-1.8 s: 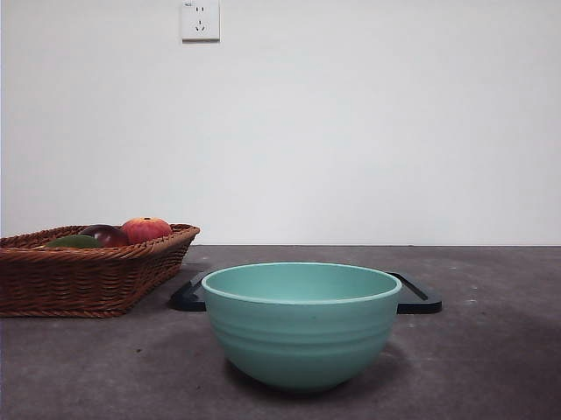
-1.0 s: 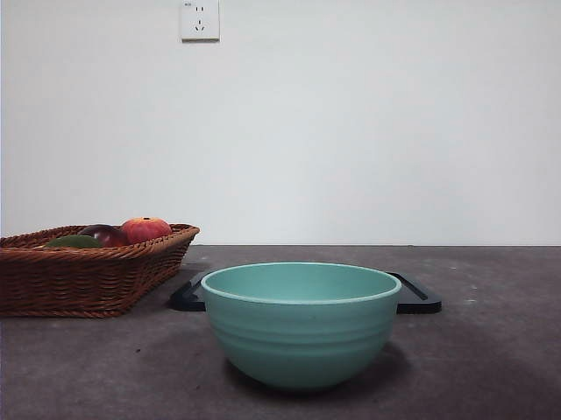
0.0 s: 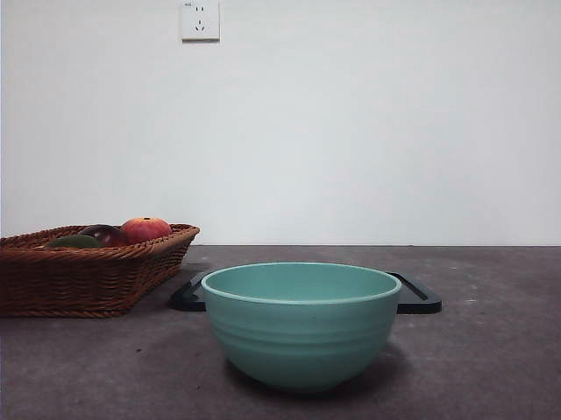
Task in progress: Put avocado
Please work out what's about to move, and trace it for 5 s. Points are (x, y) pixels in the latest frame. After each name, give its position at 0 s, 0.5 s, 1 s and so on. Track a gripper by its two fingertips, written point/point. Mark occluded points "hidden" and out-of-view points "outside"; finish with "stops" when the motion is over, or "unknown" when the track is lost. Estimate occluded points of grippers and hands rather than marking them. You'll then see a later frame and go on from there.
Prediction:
green avocado: (74, 256) (74, 256) (74, 256) (74, 256) (74, 256) (74, 256) (74, 256) (83, 197) (141, 135) (245, 172) (294, 280)
left gripper: outside outside outside outside (0, 152)/(71, 124) (16, 256)/(102, 237) (27, 279)/(102, 270) (45, 213)/(112, 210) (107, 149)/(175, 145) (207, 191)/(283, 190) (255, 300)/(333, 309)

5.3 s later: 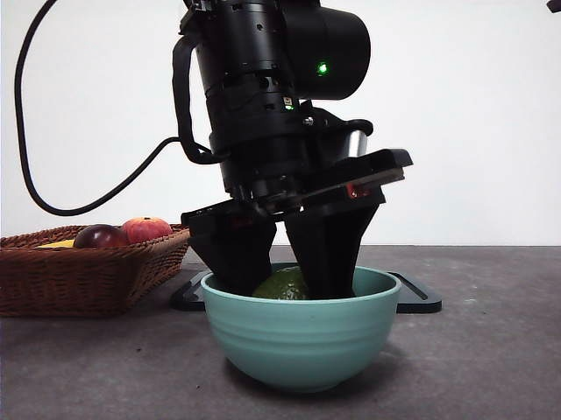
green avocado: (296, 309) (296, 316) (302, 318) (302, 318) (302, 318) (302, 318) (303, 318) (306, 314) (300, 251) (292, 256) (290, 260)
teal bowl: (302, 325) (295, 326) (300, 326) (300, 326) (300, 326) (300, 326) (302, 326) (310, 325) (301, 256) (292, 259) (292, 263)
left gripper: (256, 327)/(334, 334) (250, 314)/(361, 316) (255, 136)/(350, 86) outside outside outside outside outside outside outside outside
right gripper: outside outside outside outside outside (357, 137)/(440, 192) (346, 301)/(426, 320) (371, 323)/(389, 325) (356, 254)/(364, 253) (335, 254)/(341, 254) (330, 181)/(392, 193)

